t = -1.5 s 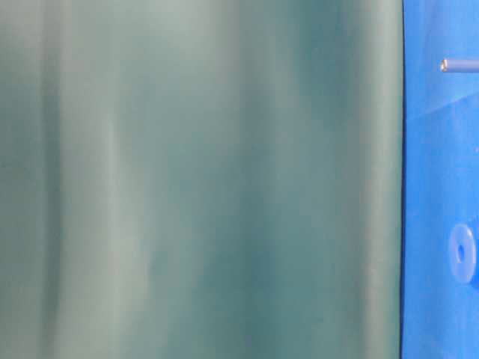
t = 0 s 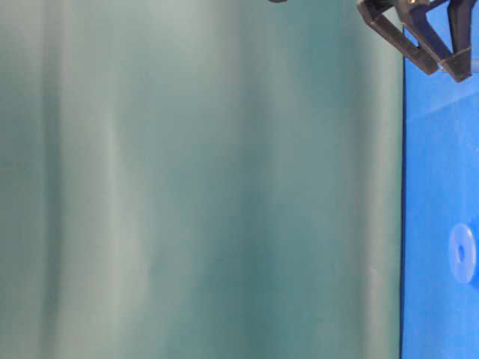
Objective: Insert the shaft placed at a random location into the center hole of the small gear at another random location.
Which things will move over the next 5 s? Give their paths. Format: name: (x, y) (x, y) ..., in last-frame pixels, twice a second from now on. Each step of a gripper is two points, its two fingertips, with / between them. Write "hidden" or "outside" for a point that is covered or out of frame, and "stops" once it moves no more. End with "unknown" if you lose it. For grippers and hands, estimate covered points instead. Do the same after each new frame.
light blue cylindrical shaft: (470, 66) (462, 66) (453, 66) (426, 73) (405, 105) (406, 175) (407, 246) (406, 253) (405, 255) (399, 259) (417, 261)
black robot gripper: (462, 78)/(432, 71) (445, 78)/(427, 72) (428, 78)/(422, 72) (399, 86)/(395, 80) (379, 118)/(375, 112) (380, 189)/(376, 183) (382, 260)/(378, 253) (381, 267)/(377, 260) (379, 270)/(376, 263) (372, 275)/(369, 267) (389, 278)/(386, 270)

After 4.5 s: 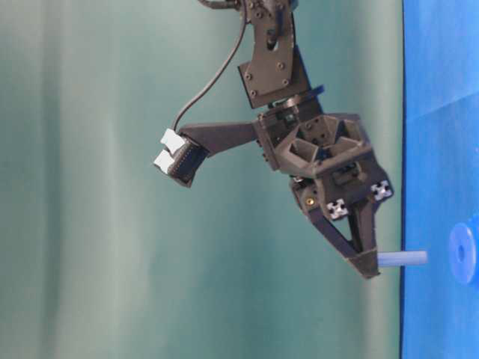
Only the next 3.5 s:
light blue cylindrical shaft: (398, 259) (419, 261) (438, 260) (432, 260) (412, 257) (427, 254) hidden hidden
black robot gripper: (371, 275)/(367, 268) (391, 278)/(387, 270) (409, 279)/(406, 271) (403, 278)/(400, 270) (384, 273)/(380, 266) (404, 271)/(400, 264) (428, 270)/(423, 263) (452, 269)/(447, 261)

